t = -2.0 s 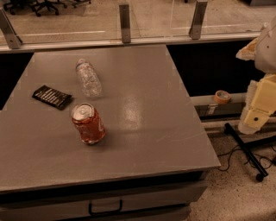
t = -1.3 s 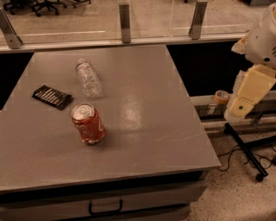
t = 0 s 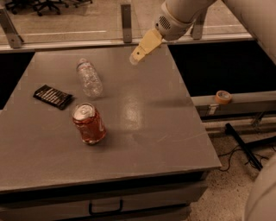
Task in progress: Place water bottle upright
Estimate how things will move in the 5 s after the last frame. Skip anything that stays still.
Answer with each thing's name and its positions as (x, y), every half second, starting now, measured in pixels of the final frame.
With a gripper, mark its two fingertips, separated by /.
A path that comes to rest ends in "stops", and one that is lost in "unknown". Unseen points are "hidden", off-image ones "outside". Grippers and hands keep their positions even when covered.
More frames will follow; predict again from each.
clear plastic water bottle: (89, 79) (89, 79) (89, 79) (89, 79) (89, 79) (89, 79) (89, 79) (92, 76) (92, 70) (94, 60) (104, 42)
robot gripper with yellow fingers: (133, 61)/(170, 37) (130, 60)/(173, 41) (116, 57)/(166, 50) (97, 57)/(150, 55) (74, 54)/(130, 55) (64, 63)/(116, 62) (67, 75)/(110, 72) (79, 79)/(106, 71) (79, 74)/(100, 65) (82, 63)/(100, 54) (92, 45)/(106, 36)

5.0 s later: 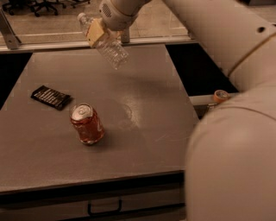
clear plastic water bottle: (104, 42) (102, 45) (100, 47) (104, 43) (103, 46) (108, 49) (107, 55) (110, 61) (113, 66) (114, 72) (116, 76)
robot gripper with yellow fingers: (92, 45)/(106, 36) (89, 48)/(102, 38) (86, 50)/(99, 40) (89, 47)/(103, 36) (88, 50)/(103, 39) (95, 52)/(108, 43) (96, 60)/(110, 48) (99, 67)/(113, 54) (100, 72)/(115, 60) (101, 77)/(116, 65) (102, 81)/(118, 68)

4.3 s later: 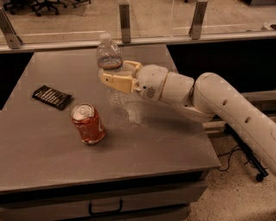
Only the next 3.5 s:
clear plastic water bottle: (113, 70) (115, 75) (117, 79) (121, 82) (128, 83) (126, 83) (124, 82) (123, 81)
robot gripper with yellow fingers: (100, 76)/(116, 64) (102, 80)/(118, 67) (103, 84)/(119, 70) (104, 91)/(125, 71) (104, 103)/(139, 66) (118, 102)/(156, 64) (132, 101)/(172, 63) (141, 101)/(183, 62)

